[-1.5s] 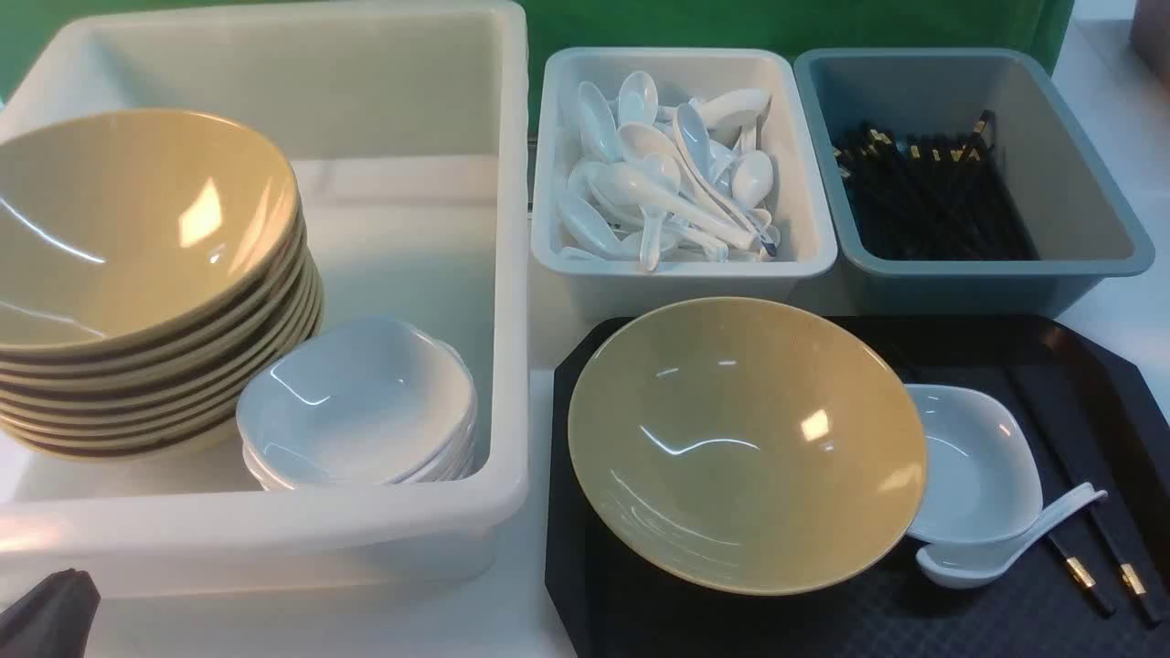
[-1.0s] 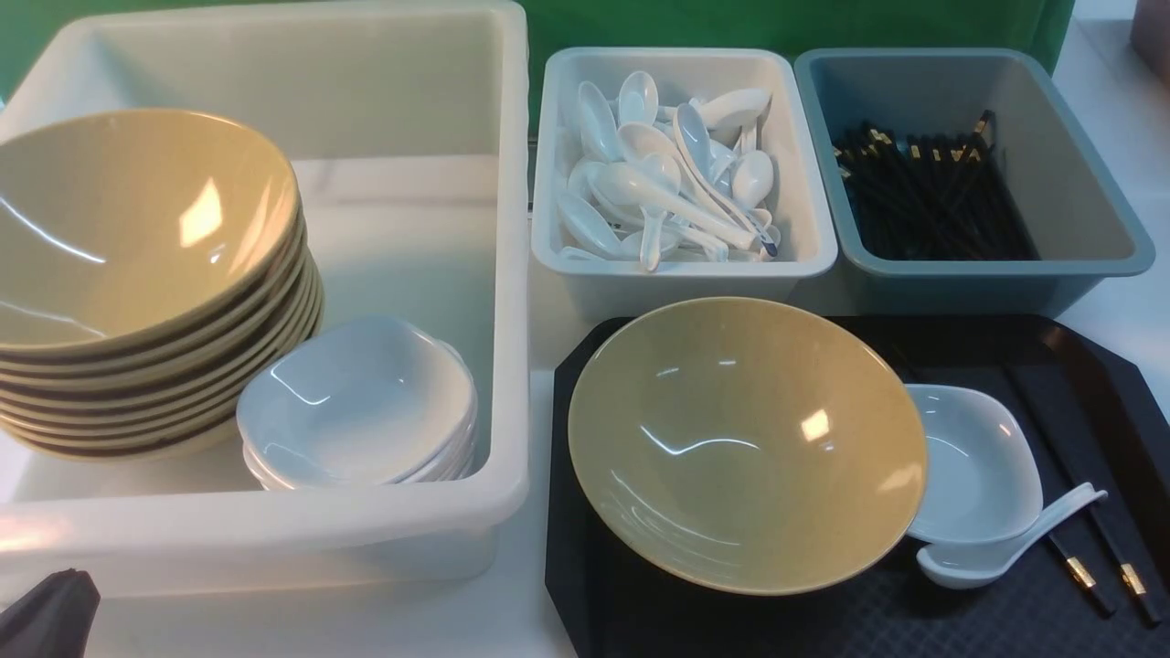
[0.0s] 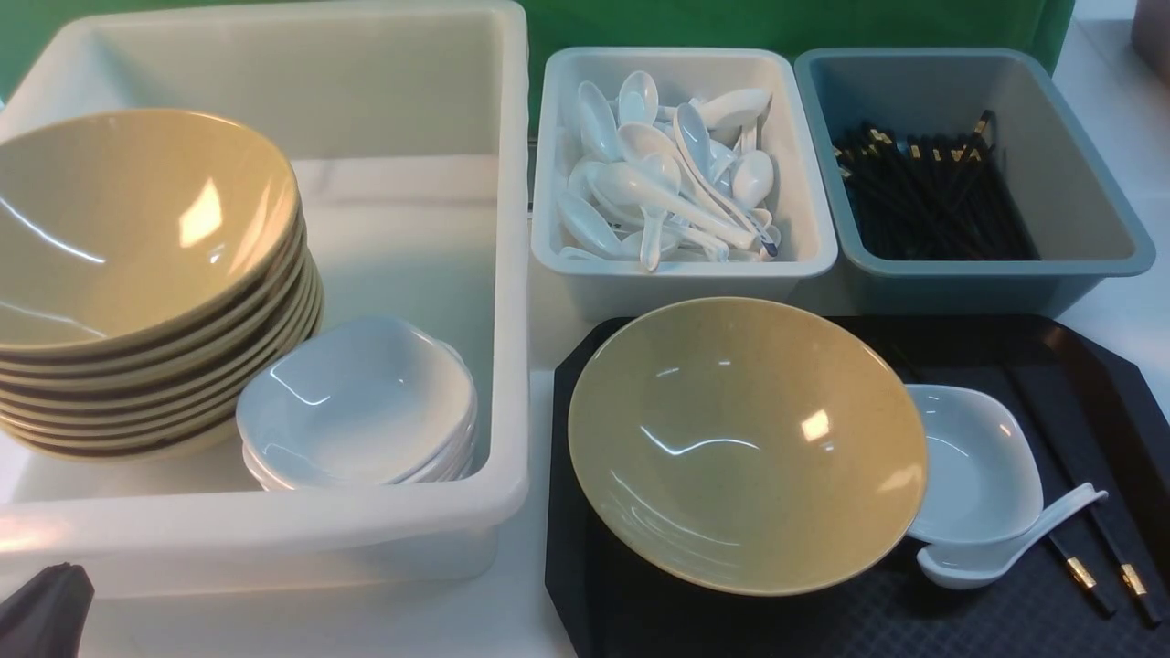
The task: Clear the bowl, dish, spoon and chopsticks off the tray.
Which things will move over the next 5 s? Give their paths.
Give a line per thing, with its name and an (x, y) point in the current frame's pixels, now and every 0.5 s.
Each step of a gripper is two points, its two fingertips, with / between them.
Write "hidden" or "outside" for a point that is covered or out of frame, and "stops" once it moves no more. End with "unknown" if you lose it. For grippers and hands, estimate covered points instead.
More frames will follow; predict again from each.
large tan bowl: (748, 446) (748, 446) (748, 446) (748, 446) (748, 446) (748, 446) (748, 446) (767, 472) (800, 450) (836, 414) (872, 378)
robot's left gripper: (71, 585)/(71, 585) outside outside (186, 195)/(186, 195) (640, 267)/(641, 267) (611, 282)/(648, 303) (599, 315)/(651, 349) (629, 367)/(675, 398) (672, 393)/(707, 417) (703, 424)/(713, 430) (755, 270)/(756, 271)
robot's right gripper: outside outside outside outside outside outside (1120, 574)/(1125, 572) stops

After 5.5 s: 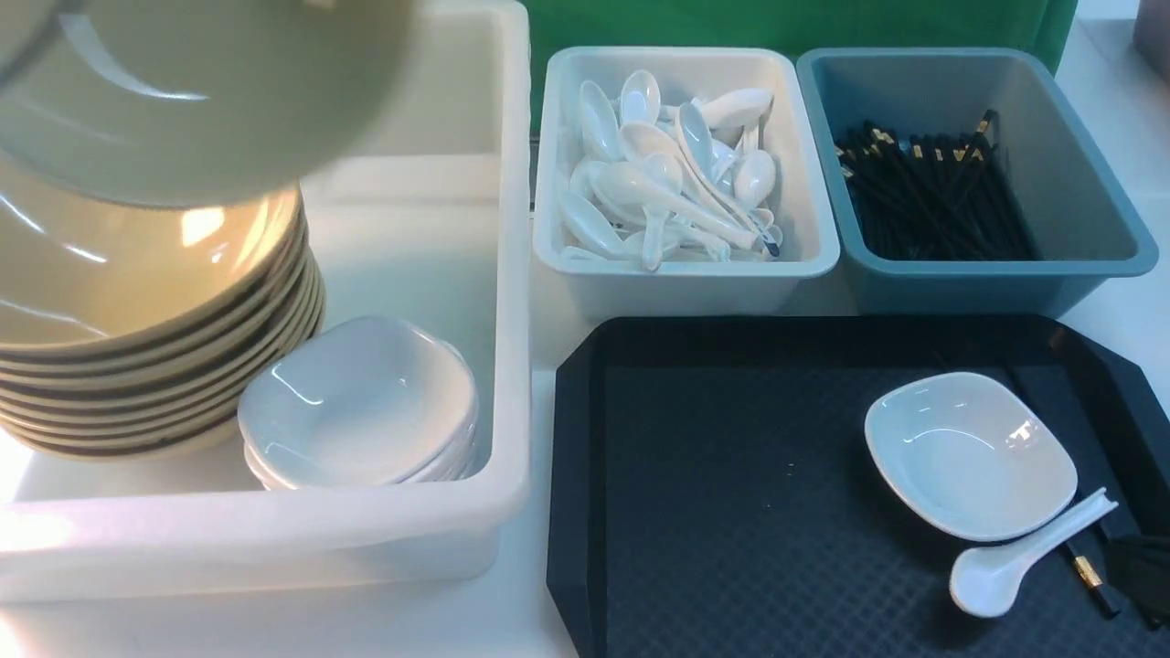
large tan bowl: (179, 22) (101, 194) (109, 204) (115, 212) stops
small white dish: (969, 455) (969, 455) (969, 455) (969, 455) (969, 455) (932, 437) (748, 349) (564, 260) (361, 312) (358, 346) (355, 380)
robot's left gripper: outside outside outside (303, 144)/(303, 144) (338, 552)/(338, 552) (263, 553)/(263, 553) (248, 534)/(248, 534) (240, 516)/(240, 516) stops
robot's right gripper: (1116, 565)/(1124, 561) (1115, 565)/(1125, 561) (1114, 563)/(1126, 558) (1038, 562)/(1094, 547) (955, 445)/(1020, 428) (984, 458)/(1041, 452) (1039, 409)/(1048, 407) (714, 166)/(722, 164) (418, 282)/(438, 271) (713, 300)/(761, 252) (960, 595)/(1026, 572)

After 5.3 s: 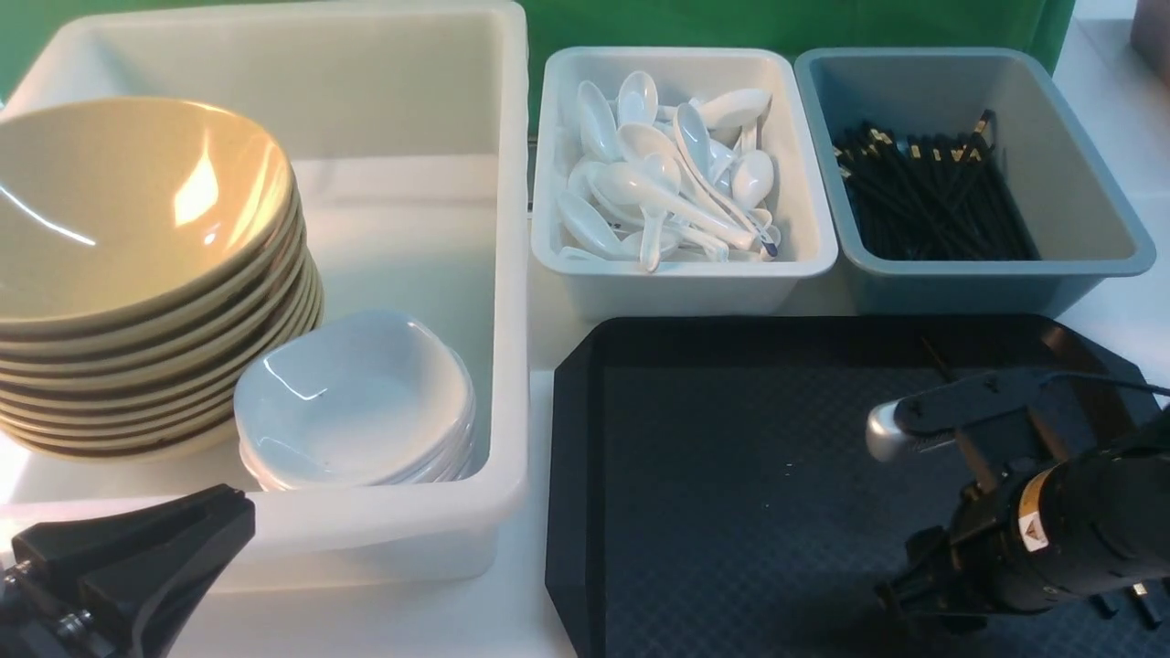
white soup spoon: hidden (834, 313) (750, 84) (755, 177) stops
black chopstick with gold band: (1018, 479) (965, 499) (890, 526) (859, 534) (859, 534) (859, 534) (859, 534) (859, 534) (859, 534) (890, 464) (939, 239)
black chopstick with gold band: (1079, 490) (1017, 495) (991, 497) stops
robot's right gripper: (916, 588)/(973, 571) (926, 551)/(942, 542) (727, 156)/(743, 145) (746, 154)/(801, 136) (958, 454)/(1023, 423) (887, 476)/(946, 469) (850, 540)/(899, 516) (867, 520)/(871, 518) (862, 553)/(888, 540) (868, 551)/(875, 545) (948, 40)/(962, 33)

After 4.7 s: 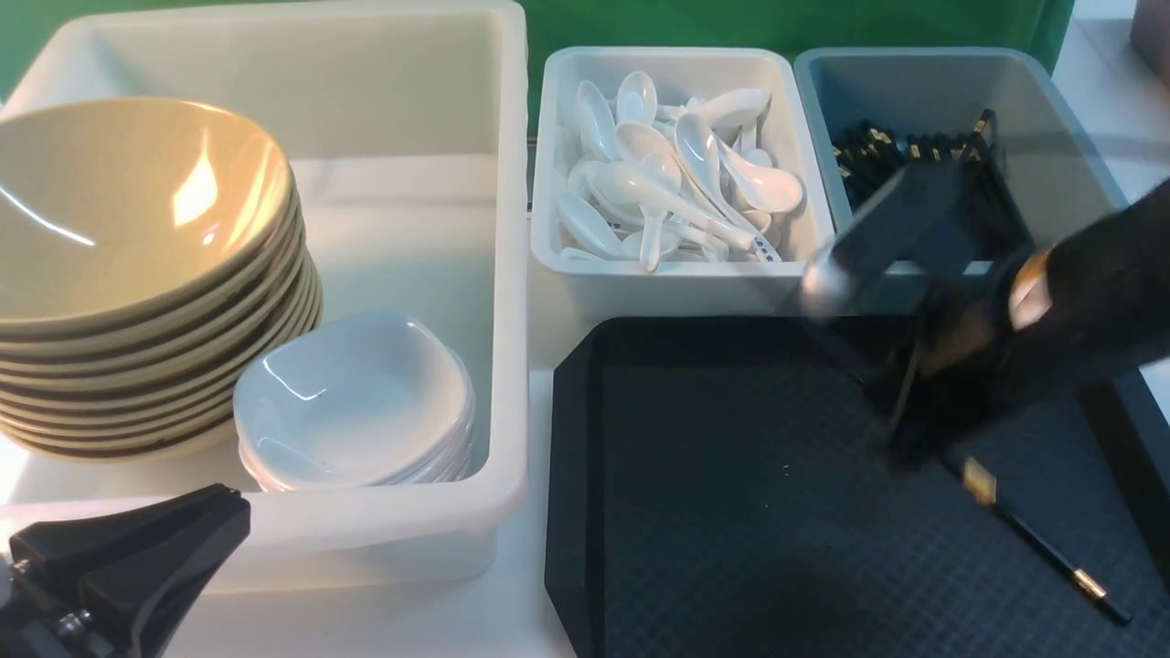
black chopstick with gold band: (910, 417) (958, 121) (928, 155) (898, 190) stops
black chopstick with gold band: (991, 497) (993, 499) (984, 503) (974, 506) (1005, 444) (947, 179) (935, 194) stops
robot's right gripper: (883, 407)/(891, 399) (977, 96)/(1014, 88) (994, 435)/(1036, 414) (1000, 540)/(1013, 534) (1013, 471)/(1023, 466) (974, 17)/(989, 11) outside outside outside outside outside

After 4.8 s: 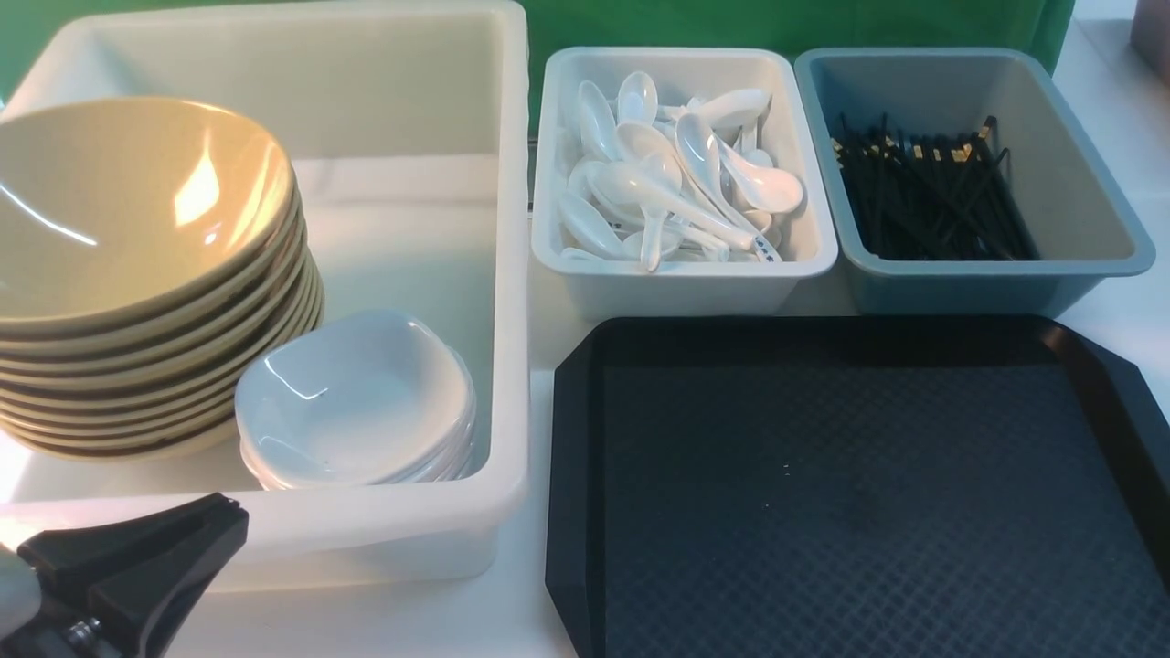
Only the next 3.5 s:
robot's left gripper: (233, 518)/(233, 518) (235, 521)/(235, 521) (122, 505)/(122, 505) (102, 593)/(102, 593) (74, 591)/(74, 591) stops

